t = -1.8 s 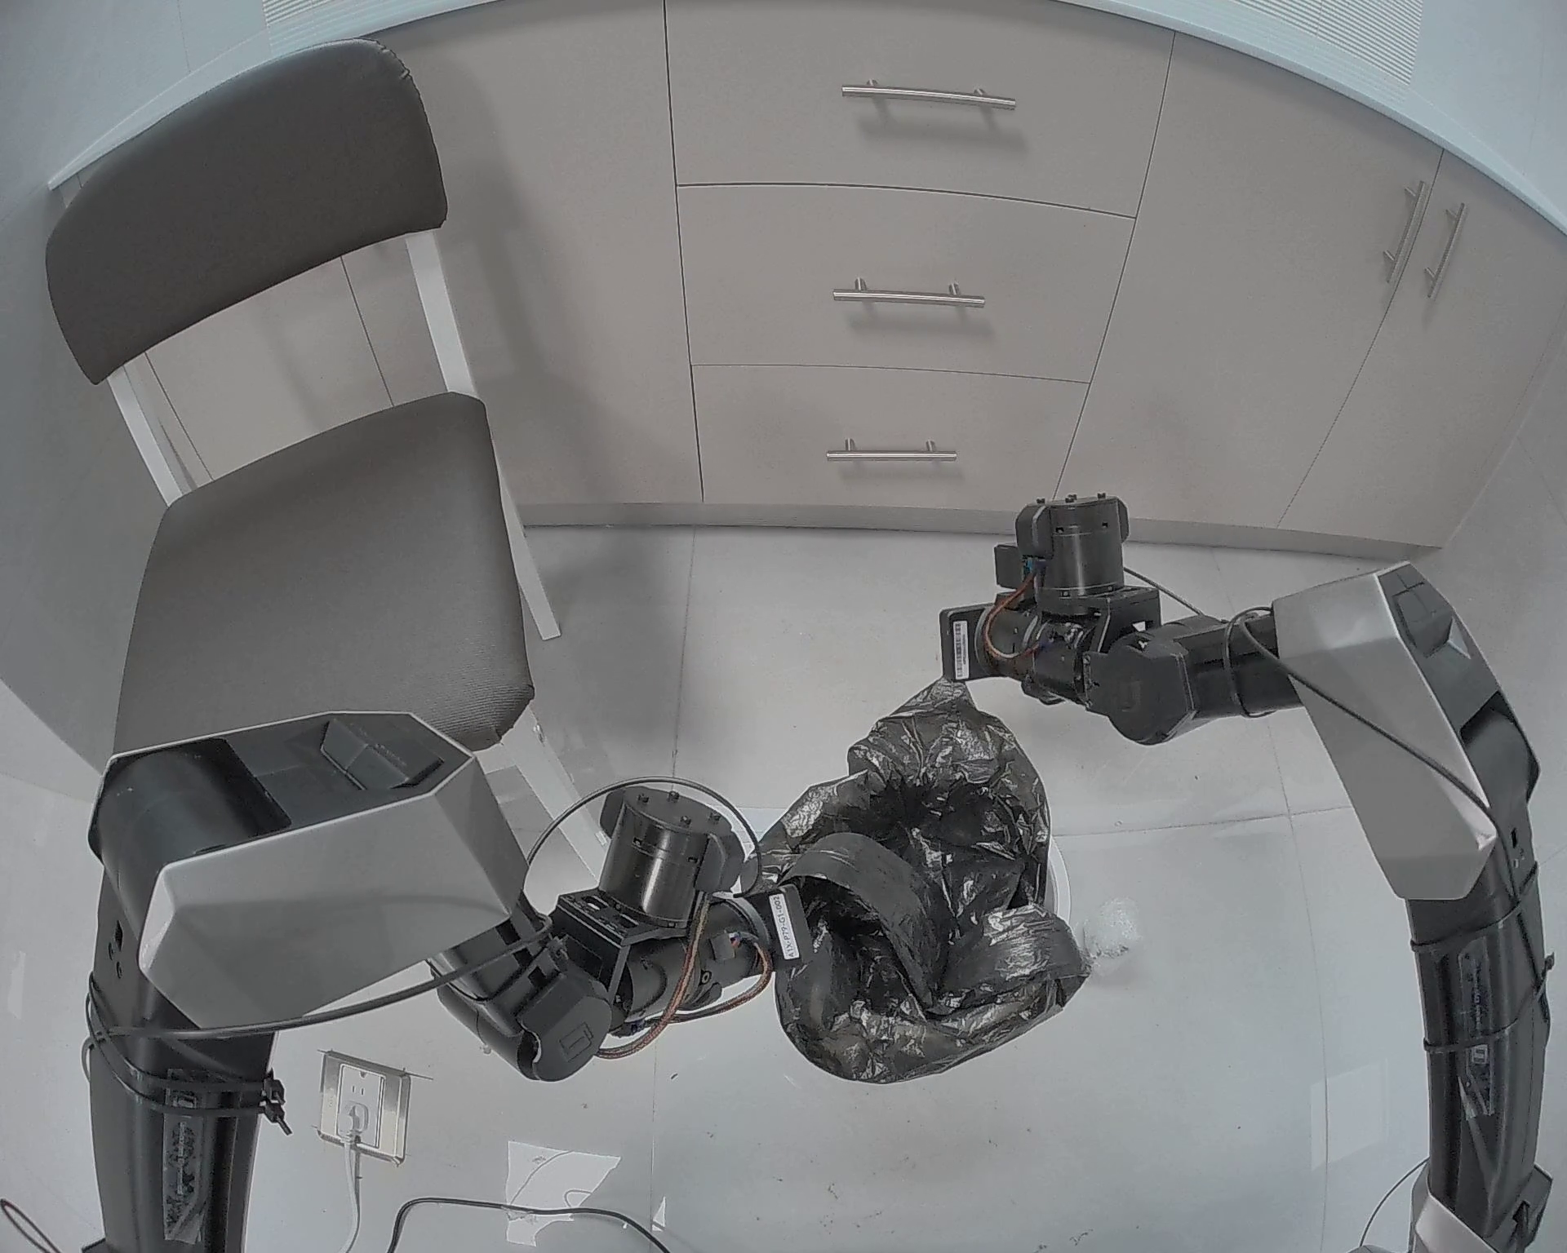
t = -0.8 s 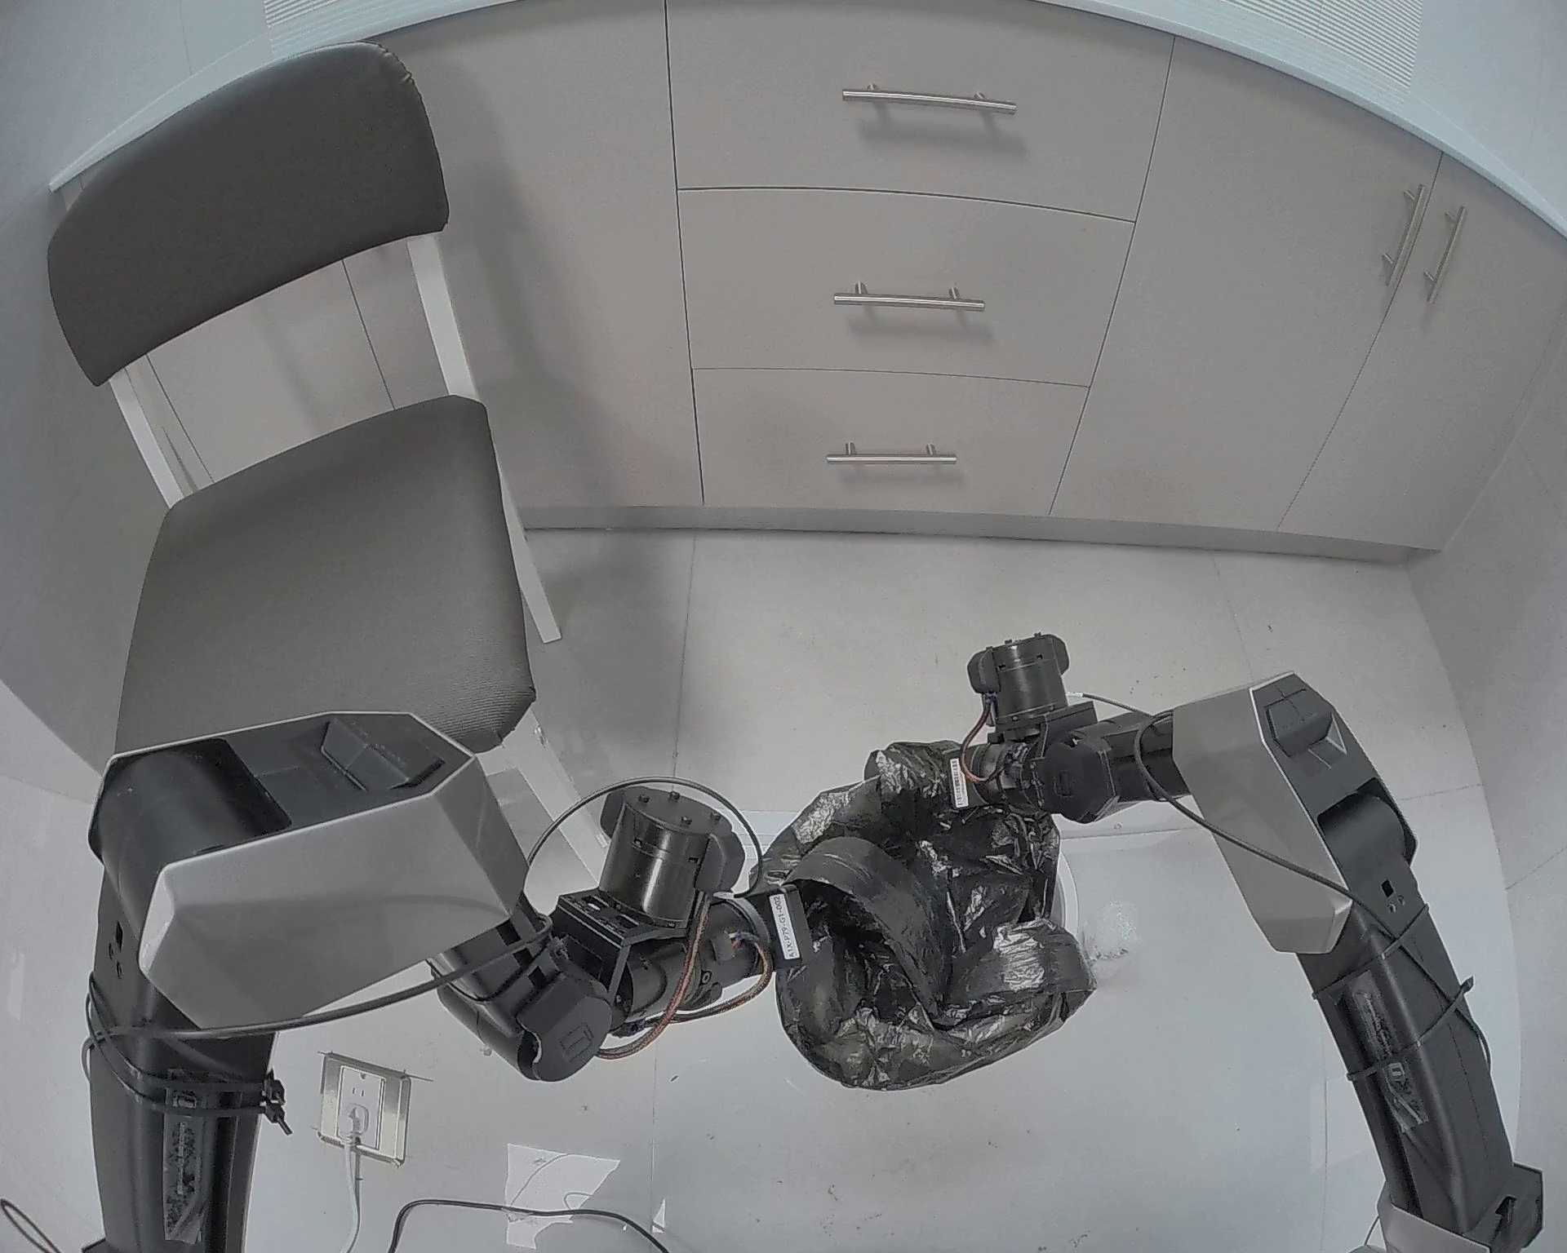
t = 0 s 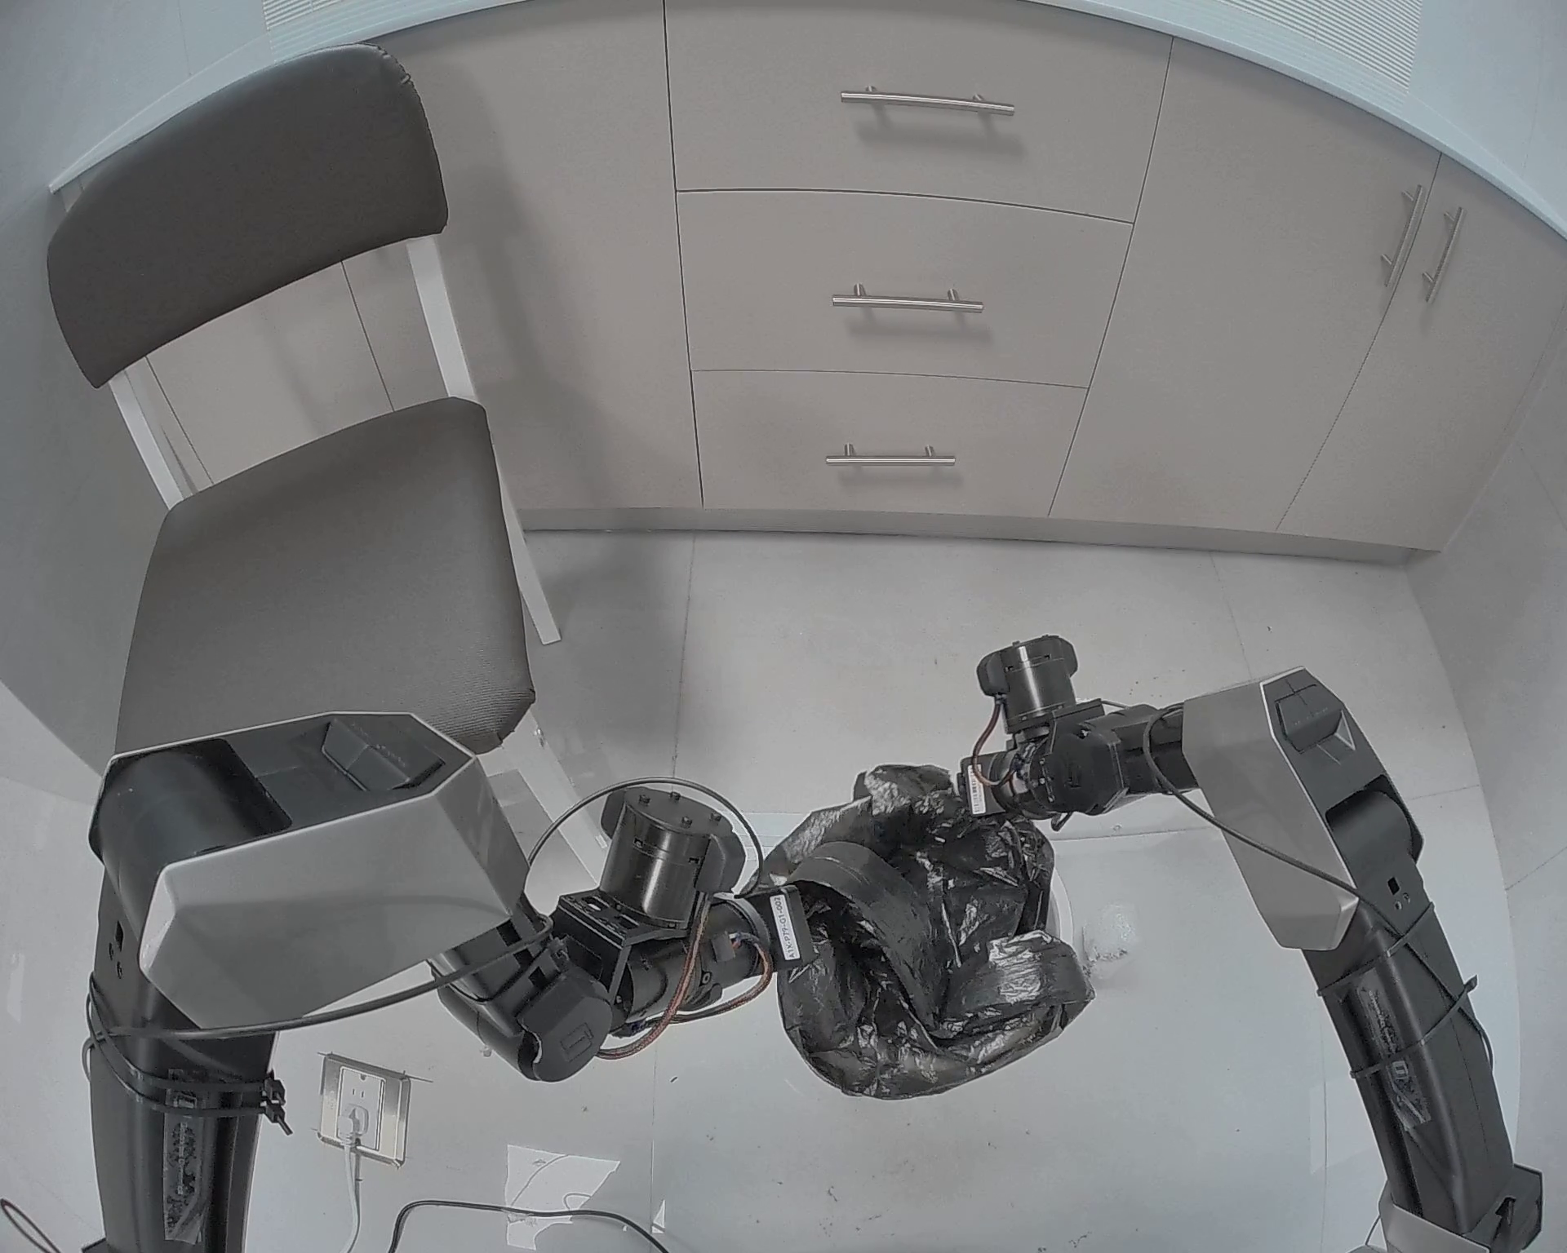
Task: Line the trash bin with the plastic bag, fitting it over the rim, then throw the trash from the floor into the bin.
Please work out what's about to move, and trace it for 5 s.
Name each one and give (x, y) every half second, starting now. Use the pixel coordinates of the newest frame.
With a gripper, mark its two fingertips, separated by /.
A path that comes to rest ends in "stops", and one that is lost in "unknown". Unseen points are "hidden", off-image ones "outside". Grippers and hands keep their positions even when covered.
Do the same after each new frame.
black plastic bag: (925, 932) (956, 951) (940, 968) (913, 977) (913, 979) (913, 979) (912, 978) (909, 978) (903, 981) stops
white round trash bin: (943, 935) (971, 943) (963, 963) (945, 976) (945, 976) (945, 976) (945, 976) (943, 977) (935, 981) stops
robot's right gripper: (966, 836)/(1042, 819) (972, 855)/(1057, 831) (985, 776)/(1077, 759) (985, 763)/(1085, 758) (1054, 846)/(1142, 875) (1077, 793)/(1139, 866) (1018, 853)/(1086, 924) (1008, 819)/(1076, 895) (962, 830)/(1038, 905) (958, 829)/(1039, 904) (928, 859)/(1014, 930)

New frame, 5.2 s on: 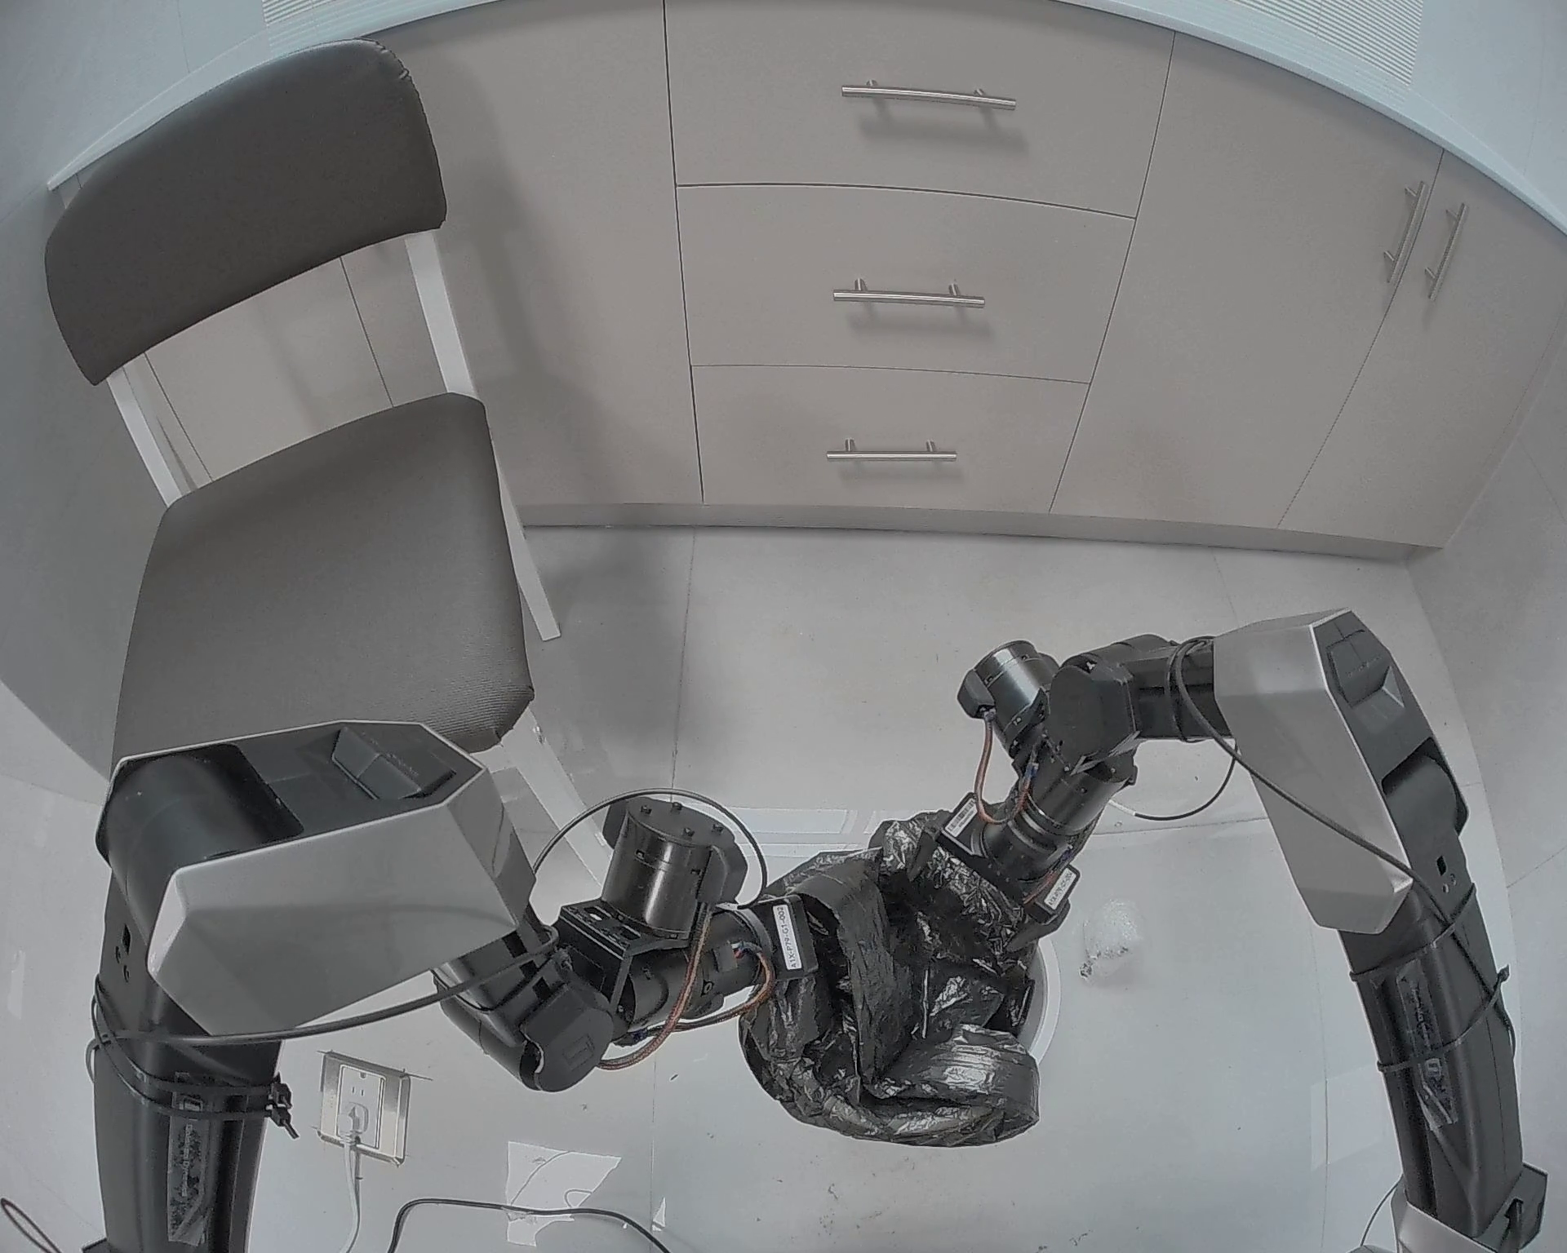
robot's right gripper: (919, 880)/(1008, 945) (914, 912)/(1007, 964) (900, 947)/(994, 993) (905, 881)/(1001, 938) (992, 760)/(1073, 835) (1027, 789)/(1109, 846) (1035, 825)/(1114, 879) (1007, 829)/(1087, 892) (952, 840)/(1046, 900) (918, 882)/(1017, 937) (908, 920)/(1008, 965)

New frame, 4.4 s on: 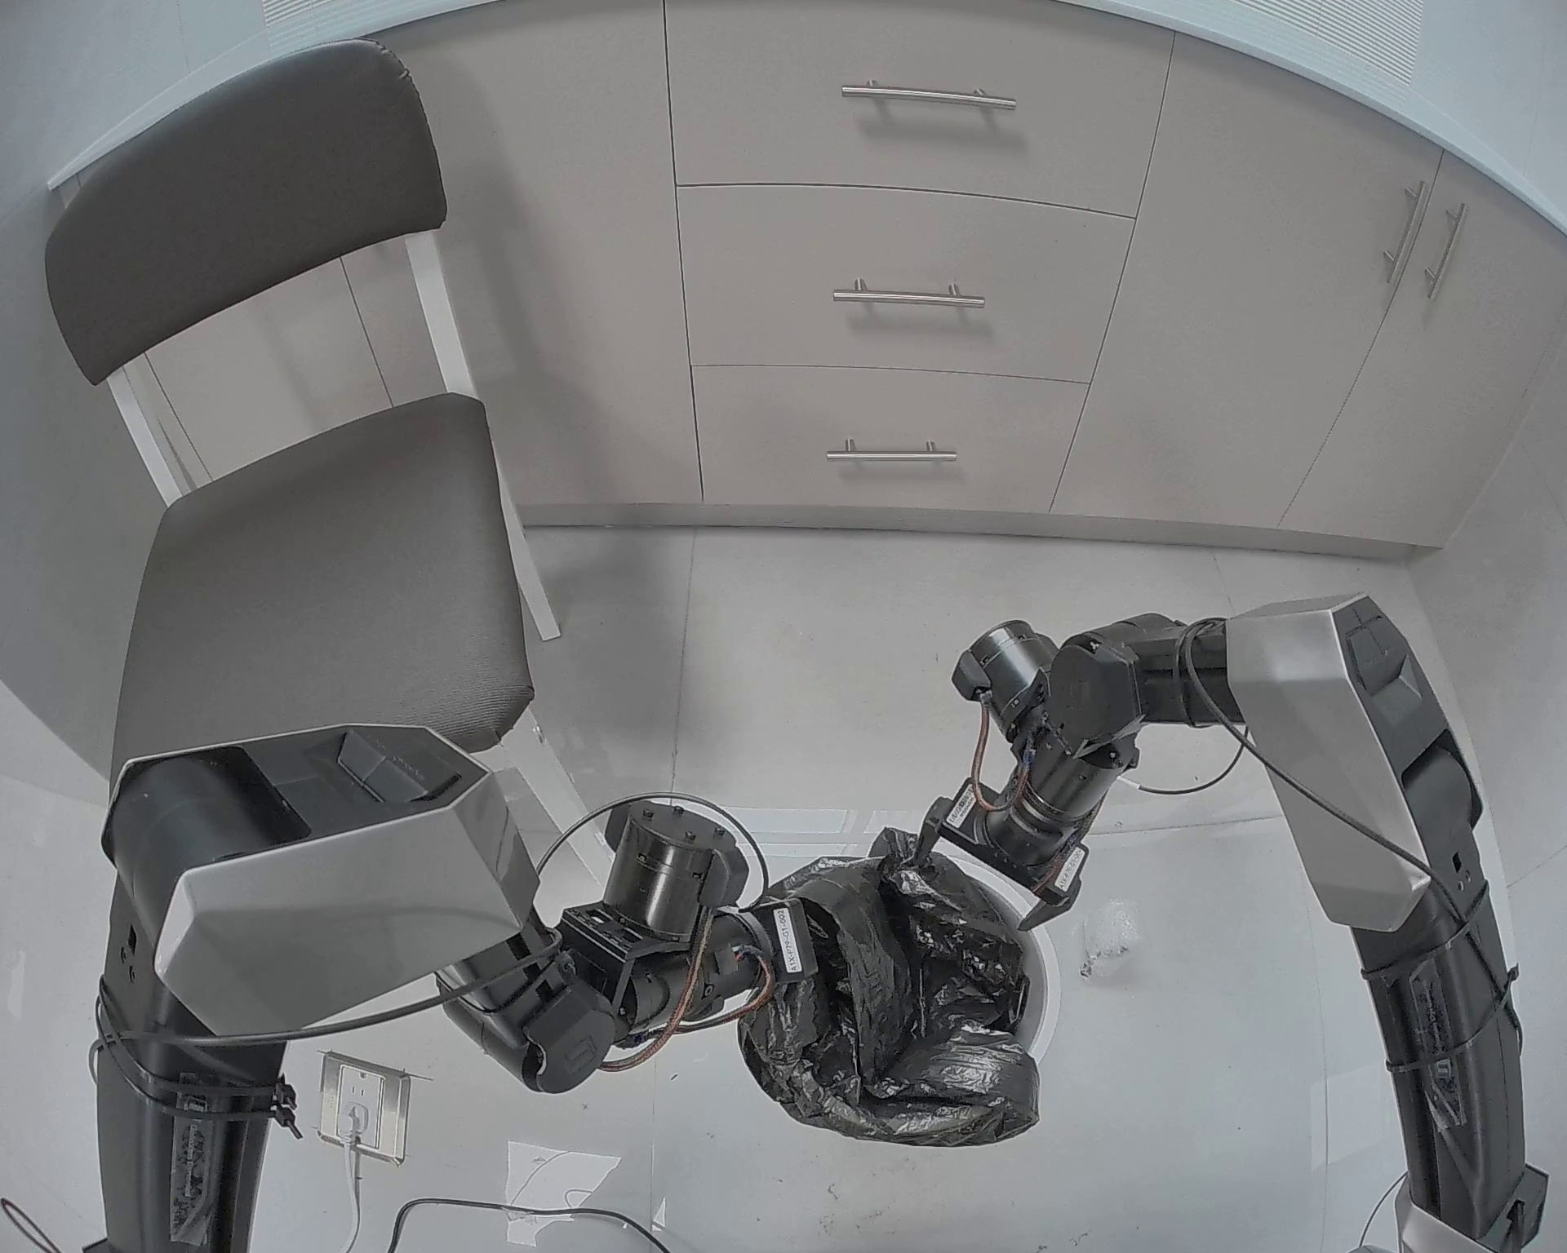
robot's left gripper: (794, 929)/(799, 928) (794, 929)/(798, 928) (794, 929)/(799, 928) (794, 926)/(798, 925) (792, 906)/(797, 905) (790, 898)/(795, 897) (783, 903)/(788, 902) (787, 904)/(791, 903) (793, 897)/(798, 896) stops
robot's right gripper: (924, 867)/(1022, 924) (911, 914)/(1011, 962) (906, 946)/(1005, 980) (904, 945)/(1008, 977) (973, 977)/(1109, 960) (928, 1081)/(1038, 979) (800, 1051)/(898, 969) (797, 1014)/(885, 930) (858, 1020)/(944, 925) (888, 989)/(973, 895) (941, 933)/(1021, 841)

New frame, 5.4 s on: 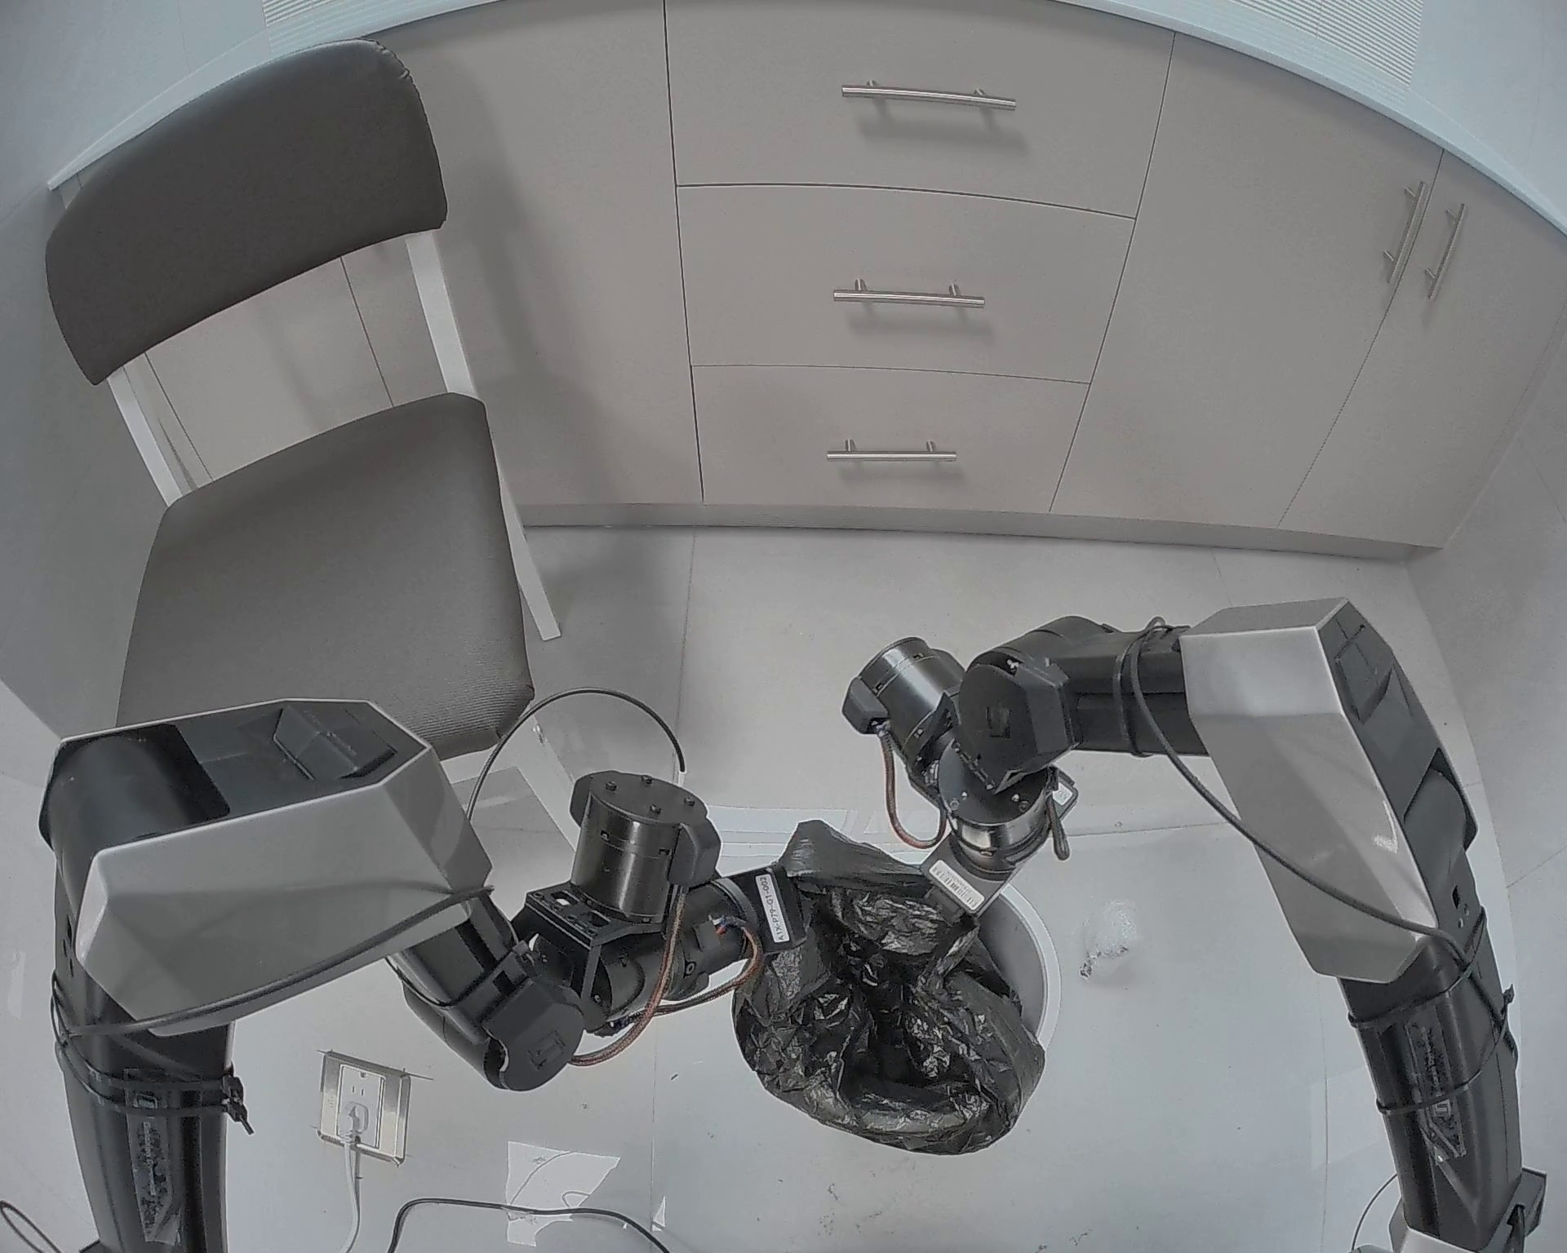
black plastic bag: (886, 994) (896, 988) (905, 982) (916, 975) (930, 964) (933, 974) (928, 976) (925, 974) (923, 975) (922, 979) (929, 993)
robot's left gripper: (787, 891)/(792, 890) (788, 896)/(793, 895) (789, 898)/(794, 897) (794, 905)/(799, 904) (787, 902)/(791, 902) (800, 914)/(806, 913) (787, 931)/(816, 931) (715, 917)/(833, 928) (675, 906)/(790, 916) (673, 915)/(785, 929) (675, 935)/(785, 955)
robot's right gripper: (967, 904)/(1047, 812) (1017, 875)/(1091, 779) (1044, 873)/(1117, 782) (984, 871)/(1066, 796) (956, 854)/(1044, 790) (944, 839)/(1035, 772) (939, 838)/(1031, 771) (925, 825)/(1019, 762) (909, 831)/(1003, 774) (915, 842)/(1006, 787) (927, 857)/(1016, 806)

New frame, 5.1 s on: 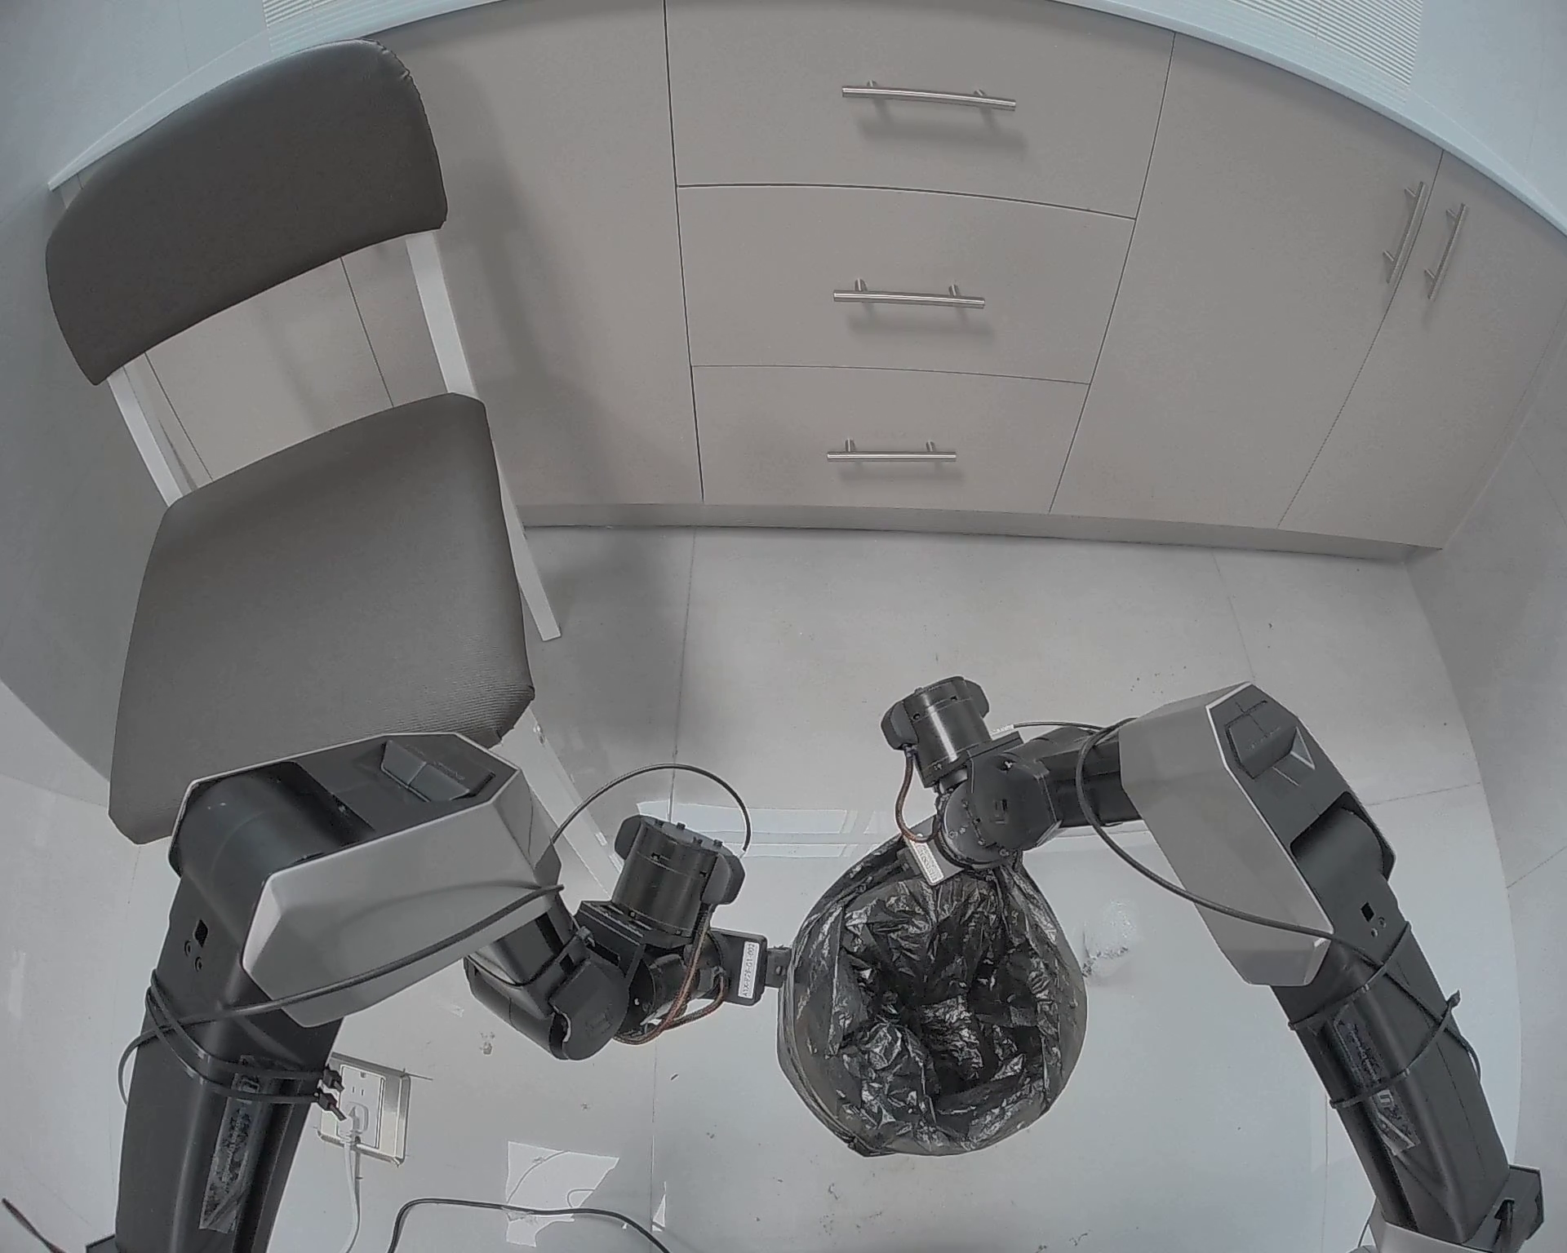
robot's left gripper: (675, 935)/(785, 955) (675, 938)/(785, 957) (673, 939)/(783, 958) (674, 932)/(785, 949) (673, 932)/(783, 949) (673, 933)/(783, 950) (672, 934)/(782, 952) (704, 917)/(819, 931) (740, 911)/(857, 942) (734, 926)/(844, 958) (738, 919)/(861, 929)
robot's right gripper: (929, 859)/(1018, 808) (955, 854)/(1043, 807) (950, 840)/(1040, 785) (1000, 855)/(1088, 787) (1028, 860)/(1114, 797) (1037, 879)/(1120, 820) (1039, 895)/(1121, 839) (1023, 824)/(1111, 769) (1002, 801)/(1095, 747) (1007, 794)/(1101, 742) (1029, 795)/(1121, 746)

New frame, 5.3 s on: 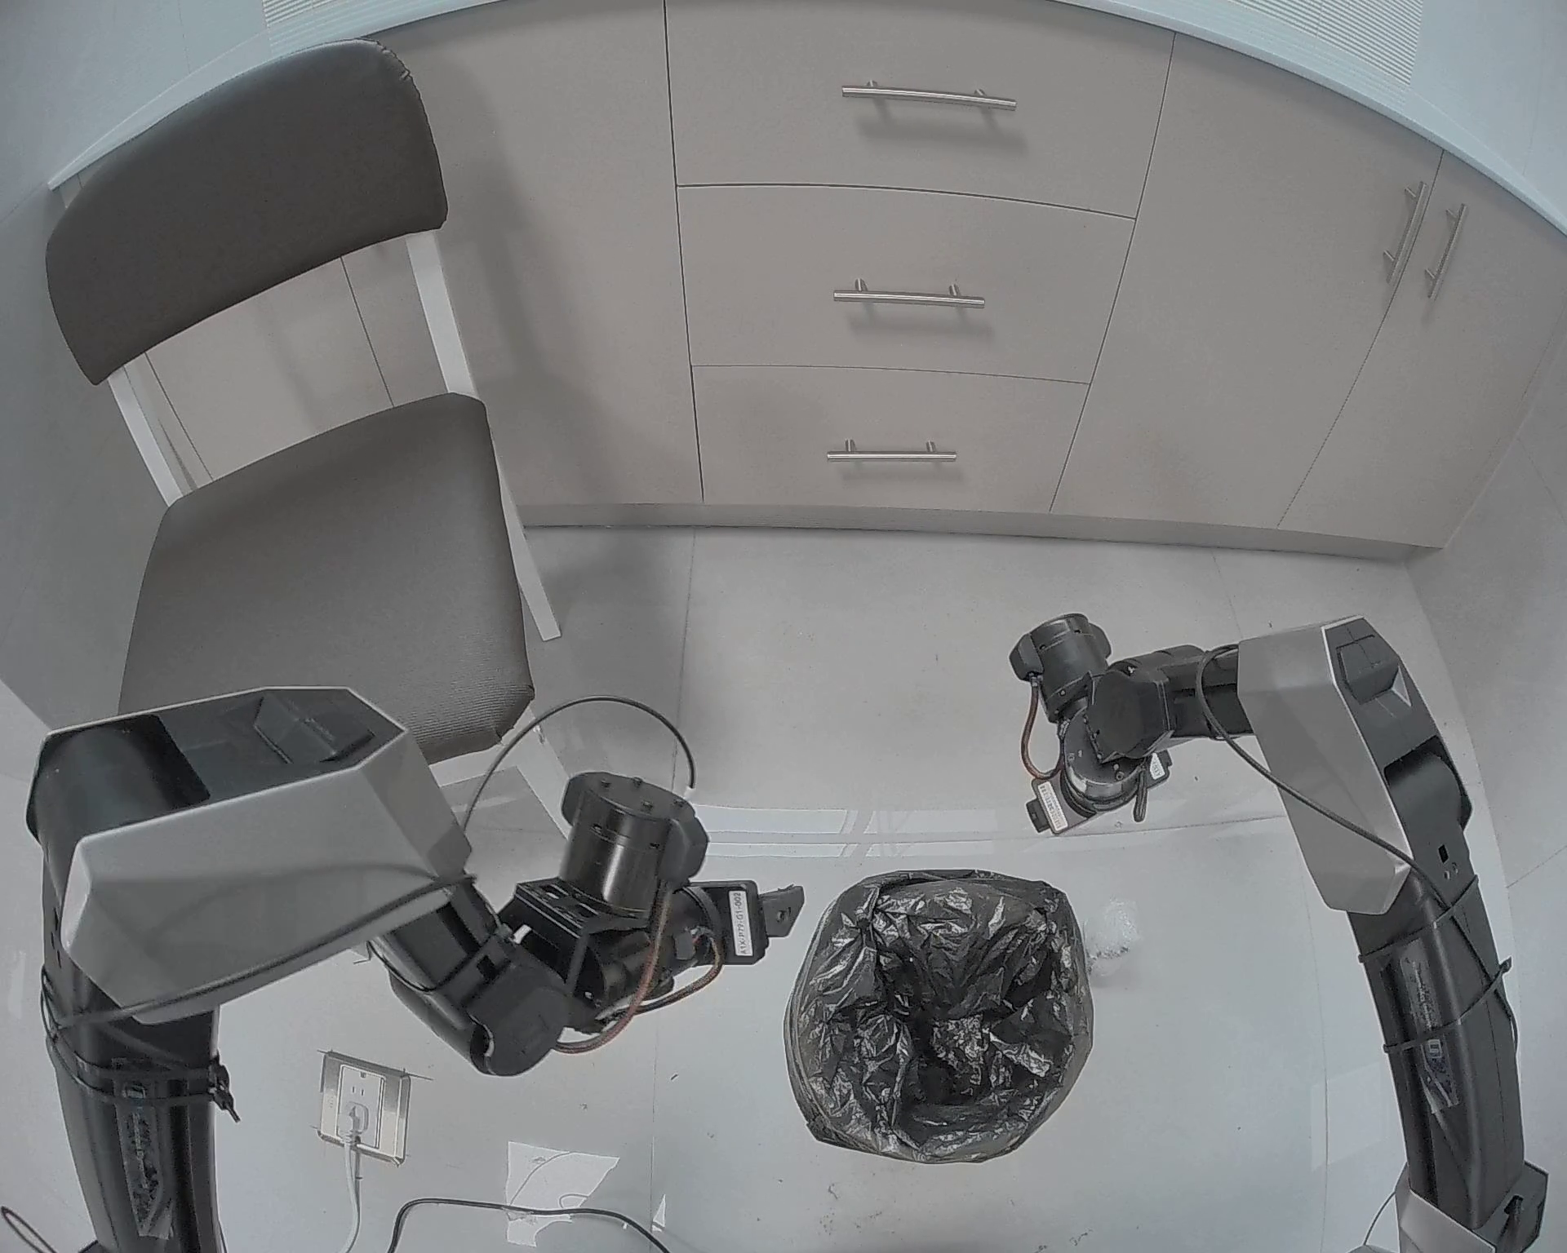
robot's left gripper: (675, 897)/(795, 894) (605, 871)/(703, 849) (606, 884)/(702, 863) (610, 892)/(707, 874) stops
robot's right gripper: (1059, 820)/(1147, 774) (1080, 871)/(1161, 834) (1097, 892)/(1175, 863) (1091, 921)/(1168, 893) (1093, 923)/(1170, 897) (1091, 923)/(1168, 899) (1094, 920)/(1172, 900) (1079, 919)/(1158, 901) stops

